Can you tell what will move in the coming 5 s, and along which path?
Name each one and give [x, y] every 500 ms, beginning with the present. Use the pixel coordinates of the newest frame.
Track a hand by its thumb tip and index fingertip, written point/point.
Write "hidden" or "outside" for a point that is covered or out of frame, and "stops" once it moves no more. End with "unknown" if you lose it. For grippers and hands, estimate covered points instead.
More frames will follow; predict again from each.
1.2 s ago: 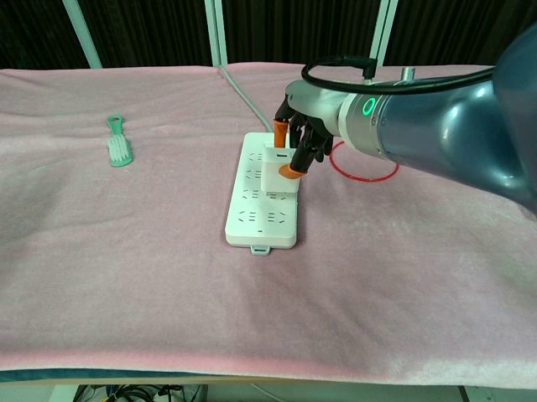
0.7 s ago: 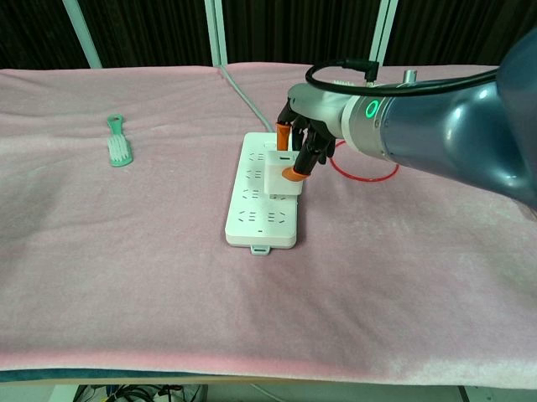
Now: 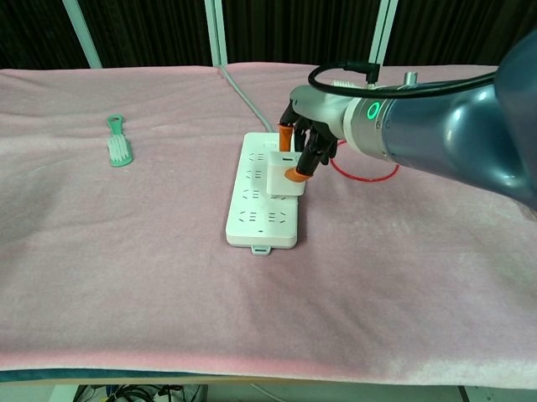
white USB charger: [286, 174] [280, 178] [278, 178] [278, 181] [281, 183] [273, 187] [268, 189] [268, 192] stops
white power strip: [264, 190] [263, 191] [262, 191] [261, 192] [261, 193] [254, 197] [250, 199] [249, 200] [248, 202] stops
robot hand with orange fingertips: [288, 174]/[284, 154] [280, 179]/[278, 158] [276, 181]/[273, 159] [277, 187]/[273, 164] [279, 193]/[275, 168] [269, 200]/[264, 173] [263, 205]/[257, 176] [262, 209]/[254, 179] [262, 211]/[253, 181] [271, 219]/[253, 167] [300, 211]/[272, 135]

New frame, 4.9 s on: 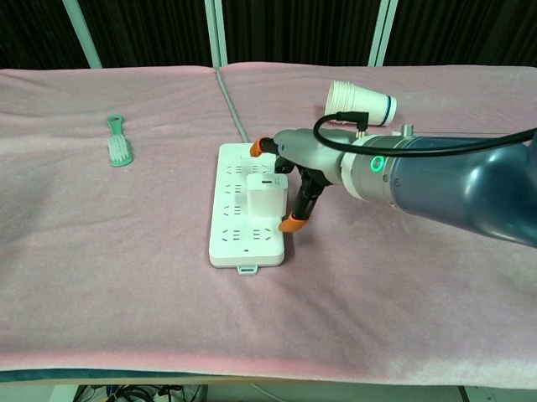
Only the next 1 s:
robot hand with orange fingertips: [281, 228]/[253, 153] [374, 142]/[348, 60] outside

